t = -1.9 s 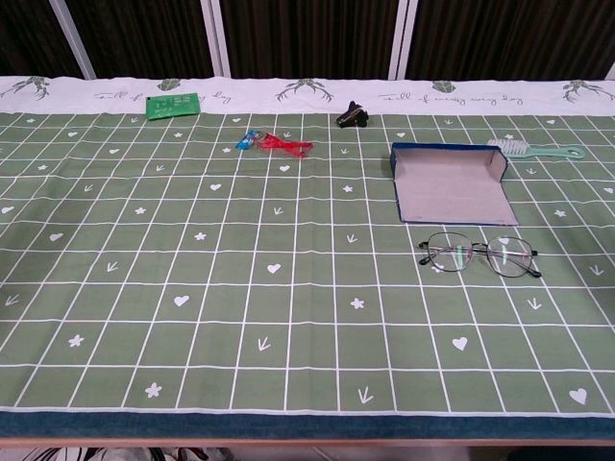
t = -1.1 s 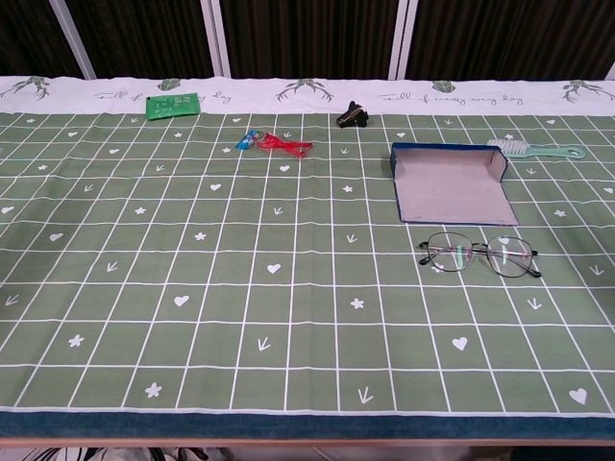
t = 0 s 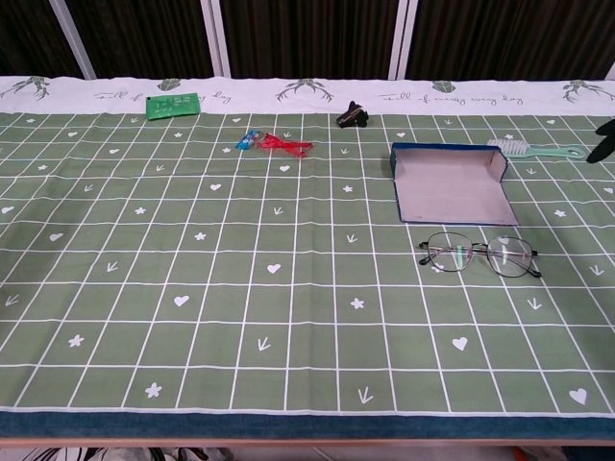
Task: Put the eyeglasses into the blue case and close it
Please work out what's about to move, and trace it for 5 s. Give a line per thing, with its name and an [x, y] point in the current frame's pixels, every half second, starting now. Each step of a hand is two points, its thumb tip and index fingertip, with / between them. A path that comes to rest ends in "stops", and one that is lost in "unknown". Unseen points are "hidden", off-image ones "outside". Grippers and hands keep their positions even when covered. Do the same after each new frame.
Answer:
black wire-frame eyeglasses: [480, 255] [480, 255] [480, 255] [480, 255] [480, 255] [480, 255] [480, 255] [480, 254] [480, 254] [479, 252] [468, 222]
right robot hand: [613, 206]/[589, 160] [530, 239]/[503, 194] [493, 241]/[476, 211] [488, 249]/[474, 223] [482, 252]/[473, 234] [477, 250]/[473, 240] [476, 252]/[475, 243] [478, 250]/[479, 244] [478, 249]/[479, 243] [476, 245]/[478, 240] [467, 217]/[469, 213]

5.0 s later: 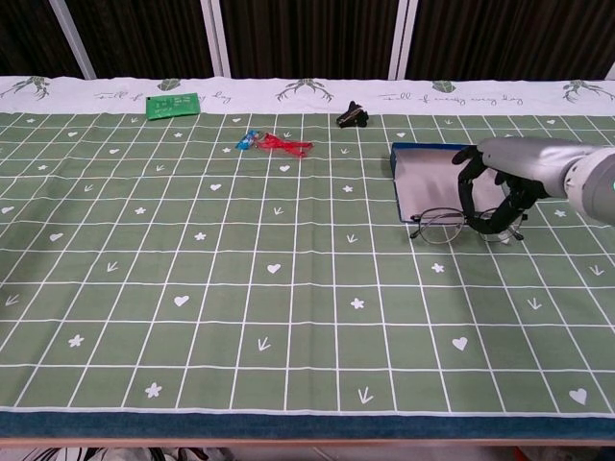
black wire-frame eyeglasses: [469, 226] [461, 174] [457, 157] [460, 164] [457, 168] [447, 169] [441, 172] stops
right robot hand: [468, 221]/[470, 216] [459, 168]/[462, 164] [455, 152]/[458, 148] [457, 160]/[460, 156] [454, 164]/[457, 161] [444, 165]/[447, 162] [439, 164]/[438, 159] [439, 162]/[431, 145] [451, 173]/[433, 128] [478, 195]/[452, 143] [470, 197]/[448, 161]

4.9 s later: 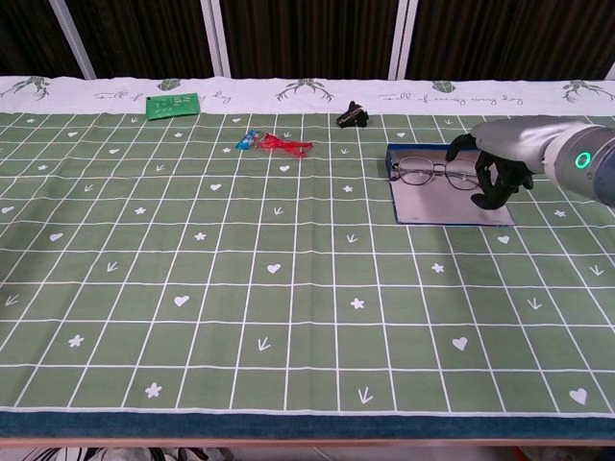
right robot hand: [472, 198]/[449, 160] [464, 195]/[444, 165] [461, 198]/[442, 169] [462, 193]/[444, 165] [461, 191]/[445, 164] [458, 190]/[442, 163] [455, 197]/[435, 157] [465, 215]/[438, 147] [464, 226]/[438, 156] [460, 226]/[438, 163] [458, 224]/[437, 169]

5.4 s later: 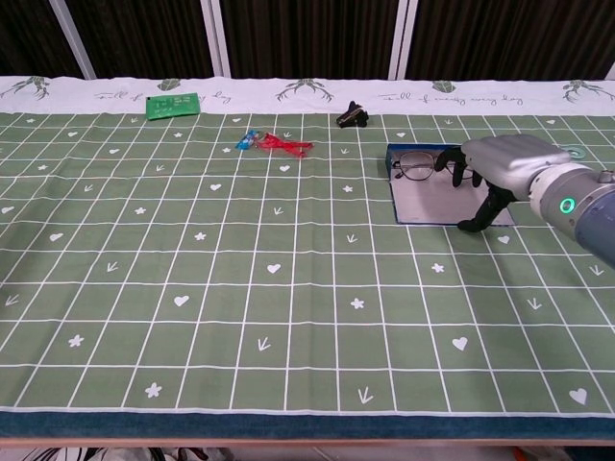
black wire-frame eyeglasses: [440, 165] [440, 165] [440, 164] [440, 161] [441, 156] stops
blue glasses case: [448, 183] [448, 183] [448, 182] [447, 177] [446, 168] [446, 158] stops
right robot hand: [458, 226]/[437, 170] [460, 227]/[439, 173] [460, 224]/[441, 177] [457, 216]/[441, 182] [455, 202]/[439, 172] [458, 179]/[442, 151] [463, 168]/[450, 144] [463, 173]/[452, 155] [460, 176]/[453, 159] [457, 177]/[453, 162] [454, 179]/[454, 168]

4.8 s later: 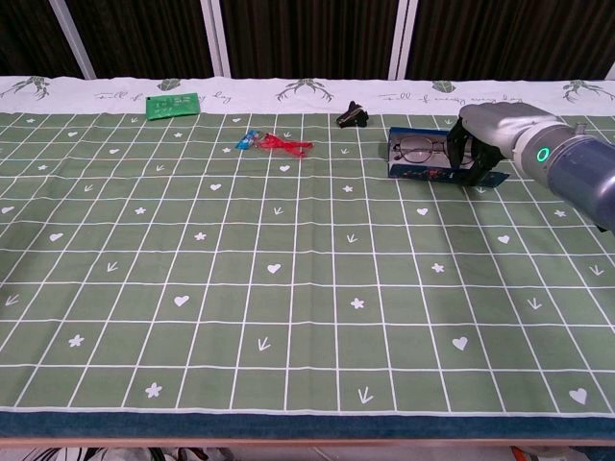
black wire-frame eyeglasses: [440, 152] [437, 160] [456, 191] hidden hidden hidden hidden hidden hidden hidden hidden
blue glasses case: [447, 158] [445, 165] [463, 191] [470, 198] [464, 194] [459, 189] [457, 187] stops
right robot hand: [455, 181]/[455, 168] [452, 178]/[454, 167] [497, 190]/[498, 182] [494, 192]/[493, 182] [483, 182]/[483, 173] [475, 174]/[475, 164] [469, 171]/[468, 159] [464, 171]/[456, 152] [463, 176]/[439, 141] [478, 184]/[445, 134] [483, 201]/[450, 149]

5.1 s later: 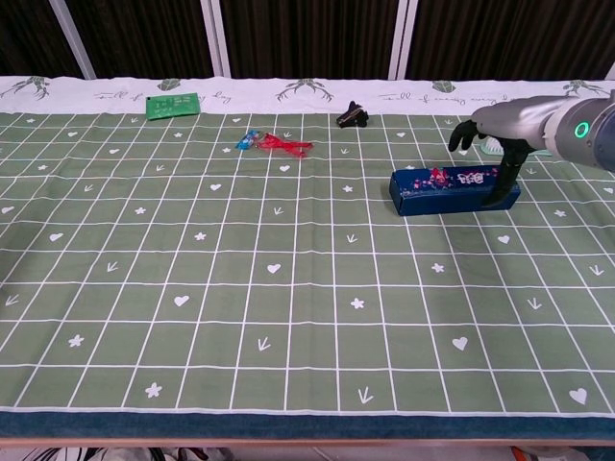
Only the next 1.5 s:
right robot hand: [483, 204]/[451, 151] [478, 195]/[455, 165] [476, 195]/[457, 167] [493, 196]/[456, 132]

